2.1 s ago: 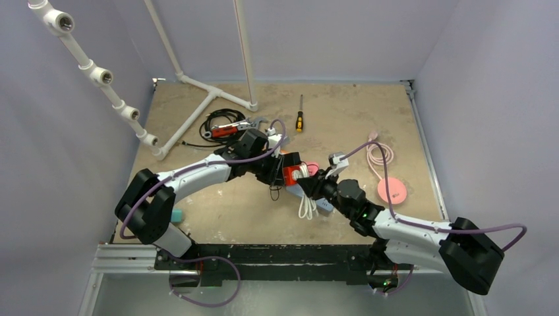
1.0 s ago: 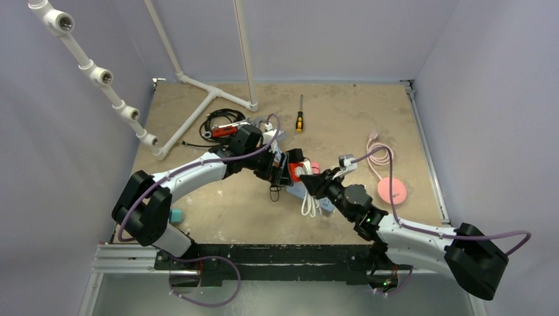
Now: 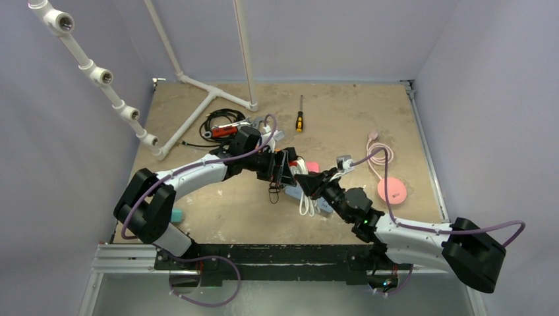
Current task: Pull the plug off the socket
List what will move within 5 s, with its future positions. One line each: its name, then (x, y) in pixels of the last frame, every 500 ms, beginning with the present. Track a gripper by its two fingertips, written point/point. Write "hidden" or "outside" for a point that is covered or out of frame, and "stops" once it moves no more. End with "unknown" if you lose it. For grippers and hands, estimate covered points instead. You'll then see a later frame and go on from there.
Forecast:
red cube socket: (293, 169) (293, 168) (289, 173) (284, 178) (284, 177) (284, 177) (284, 177) (289, 178) (295, 179) (295, 181) (294, 186)
black power adapter: (290, 155) (292, 154) (291, 159) (289, 163) (290, 163) (291, 163) (294, 166) (297, 165) (304, 166) (304, 167) (300, 172)
orange power strip: (290, 156) (291, 155) (290, 156) (289, 156) (289, 156) (289, 156) (286, 155) (279, 151) (280, 152) (283, 153) (287, 156)
white plug with bundled cord: (305, 189) (304, 190) (297, 195) (287, 199) (287, 199) (287, 200) (291, 204) (300, 204) (304, 205) (306, 206) (306, 210)
light blue power strip: (310, 197) (311, 197) (311, 195) (312, 193) (313, 193) (313, 194) (316, 192) (319, 195) (321, 198) stops
light blue plug with bundled cord: (278, 145) (277, 145) (275, 145) (273, 146) (275, 146) (275, 146) (275, 145) (284, 141) (294, 143) (294, 143) (287, 148)
robot's left gripper: (282, 180)/(296, 183) (283, 182)/(293, 184) (280, 184)/(290, 186) (271, 186)/(282, 189) (269, 185)/(281, 190) (269, 184)/(281, 190) (266, 175)/(284, 185) (278, 150)/(292, 153) (280, 163)/(292, 164) (284, 162)/(293, 162) (286, 164)/(293, 162)
robot's right gripper: (296, 174)/(300, 173) (296, 175)/(300, 174) (292, 179)/(303, 176) (298, 155)/(314, 156) (285, 158)/(297, 155) (284, 165)/(291, 163) (289, 168)/(292, 166) (295, 164)/(301, 161) (306, 166)/(312, 163) (305, 170)/(310, 166) (302, 175)/(307, 171)

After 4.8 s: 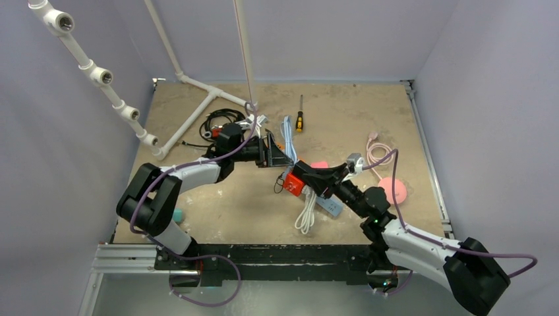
red cube socket: (294, 184) (292, 189) (285, 193) (281, 193) (278, 190) (281, 189) (277, 187) (272, 185) (267, 182) stops
black power adapter: (302, 170) (297, 176) (290, 179) (286, 179) (287, 179) (293, 181) (294, 180) (293, 178) (323, 137) (359, 104) (390, 62)
white plug with bundled cord: (307, 209) (306, 213) (303, 216) (300, 217) (295, 215) (297, 216) (293, 214) (287, 211) (282, 208) (278, 206) (278, 205)
light blue power strip: (322, 200) (321, 201) (317, 198) (315, 196) (311, 196) (312, 196) (309, 195) (304, 193) (300, 187) stops
light blue plug with bundled cord: (289, 146) (284, 151) (280, 153) (279, 153) (277, 149) (281, 149) (277, 149) (272, 148) (265, 147) stops
robot's left gripper: (285, 163)/(293, 162) (290, 167)/(294, 166) (286, 169)/(288, 169) (283, 169)/(285, 170) (281, 166)/(282, 166) (280, 164)/(282, 165) (281, 166)/(283, 167) (273, 163)/(275, 164) (268, 159)/(270, 160) stops
robot's right gripper: (304, 173)/(308, 169) (298, 178)/(303, 174) (279, 173)/(289, 165) (273, 172)/(288, 159) (276, 180)/(289, 167) (281, 177)/(286, 172) (285, 178)/(290, 173) (282, 178)/(286, 172) (311, 128)/(319, 125) (351, 96)/(361, 96) (390, 40)/(402, 43)

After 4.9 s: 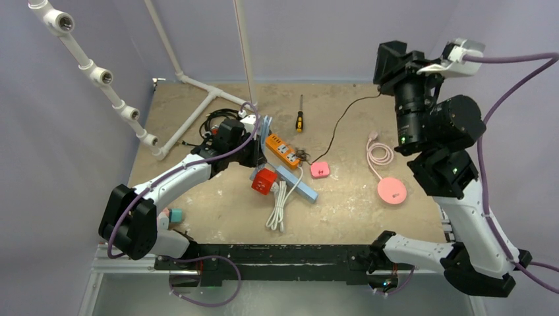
black power adapter: (390, 61) (395, 68) (390, 91) (387, 130) (376, 142) (368, 142) (355, 142) stops
robot's right gripper: (386, 45)/(398, 48) (397, 50)/(409, 54) (396, 79)/(406, 83) (388, 124)/(395, 128) (368, 138)/(375, 141) (365, 134)/(377, 141) (368, 125)/(383, 132) (302, 143)/(317, 133) (283, 185)/(293, 176) (274, 191)/(281, 186) (267, 190)/(275, 184)

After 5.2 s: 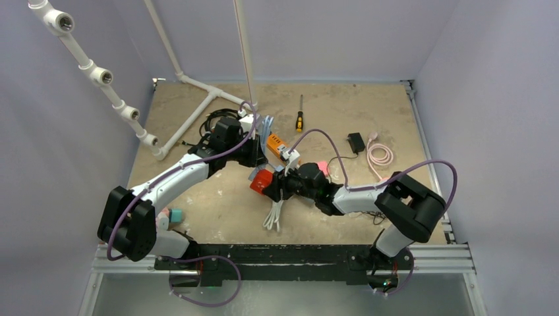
red cube socket: (262, 182) (256, 185) (254, 185) (264, 184) (271, 177) (270, 177) (272, 175) (272, 174) (274, 172) (274, 176) (274, 177)
orange power strip: (283, 151) (281, 154) (282, 156) (283, 157) (286, 157) (290, 159) (291, 158) (290, 157) (286, 152) (286, 144) (297, 144)
white plug with bundled cord: (275, 207) (264, 213) (260, 214) (268, 215) (269, 207) (268, 205) (270, 202) (270, 201) (279, 194) (282, 189) (303, 159)
light blue power strip: (296, 185) (290, 193) (287, 197) (293, 195) (301, 192) (302, 191) (303, 189) (303, 190) (305, 194) (310, 188) (310, 187)
light blue plug with bundled cord: (263, 147) (260, 148) (260, 148) (271, 148) (283, 143) (281, 143) (276, 145) (273, 145) (265, 147) stops
robot's left gripper: (265, 160)/(268, 161) (263, 162)/(265, 162) (262, 162)/(265, 163) (255, 153)/(274, 158) (257, 157)/(277, 159) (261, 169)/(280, 168) (260, 169)/(280, 167) (261, 167)/(280, 165) (254, 147)/(274, 153) (262, 156)/(279, 172) (253, 153)/(274, 166)
robot's right gripper: (262, 191)/(271, 184) (255, 201)/(264, 192) (255, 197)/(262, 192) (266, 195)/(273, 191) (269, 187)/(277, 184) (269, 185)/(277, 182) (271, 180)/(279, 178) (269, 182)/(277, 180) (280, 171)/(287, 169) (285, 169)/(291, 166) (310, 138)/(318, 136)

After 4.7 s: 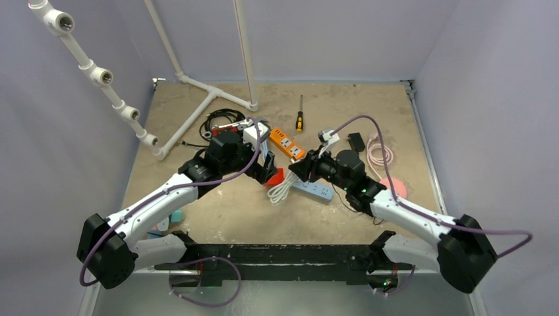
red cube socket: (274, 177) (274, 176) (274, 176) (274, 177) (272, 178) (269, 178) (263, 166) (264, 164) (266, 164) (266, 163) (276, 166)
orange power strip: (287, 144) (305, 144) (349, 150) (356, 155) stops
white plug with bundled cord: (284, 184) (320, 137) (349, 118) (348, 144) (347, 155) (348, 158) stops
light blue plug with bundled cord: (266, 152) (266, 151) (267, 154) (268, 156) hidden hidden (262, 148) (270, 150) (275, 151) (277, 153) (277, 164)
robot's left gripper: (259, 155)/(278, 170) (249, 151)/(270, 161) (257, 159)/(277, 170) (260, 168)/(281, 178) (264, 169)/(286, 178) (265, 171)/(283, 180) (262, 164)/(278, 170) (266, 157)/(277, 158) (269, 159)/(278, 159) (269, 160)/(278, 159) (251, 142)/(267, 150)
robot's right gripper: (290, 165)/(296, 162) (332, 115)/(342, 116) (375, 87)/(386, 91) (356, 131)/(365, 132) (352, 134)/(365, 138) (350, 126)/(373, 133) (325, 135)/(345, 132) (283, 173)/(295, 154) (268, 173)/(282, 155) (261, 171)/(270, 158) (266, 176)/(275, 165)

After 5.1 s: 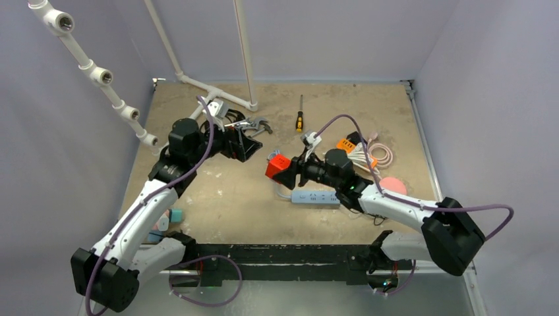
red cube socket: (279, 167) (296, 170) (297, 183) (299, 198) (299, 203) (297, 200) (293, 185) (289, 180) (275, 170) stops
light blue power strip: (315, 197) (337, 207) (339, 211) (342, 215) (342, 216) (342, 215) (341, 214) (341, 213) (336, 208) stops
light blue plug with bundled cord: (277, 168) (285, 182) (293, 197) (301, 211) (302, 216) (302, 215) (300, 205) (296, 198) (266, 188) (266, 191) (266, 196)
robot's left gripper: (242, 134)/(262, 144) (264, 152)/(278, 176) (281, 179)/(288, 210) (287, 187)/(292, 218) (290, 193)/(293, 217) (289, 197)/(292, 216) (286, 187)/(292, 203) (280, 178)/(287, 188) (266, 170)/(275, 175) stops
robot's right gripper: (273, 175)/(283, 166) (294, 175)/(298, 171) (295, 192)/(299, 190) (296, 203)/(302, 200) (292, 210)/(298, 206) (289, 210)/(296, 206) (285, 188)/(298, 186) (301, 164)/(315, 163) (276, 193)/(291, 184) (276, 187)/(289, 180) (280, 183)/(280, 183)

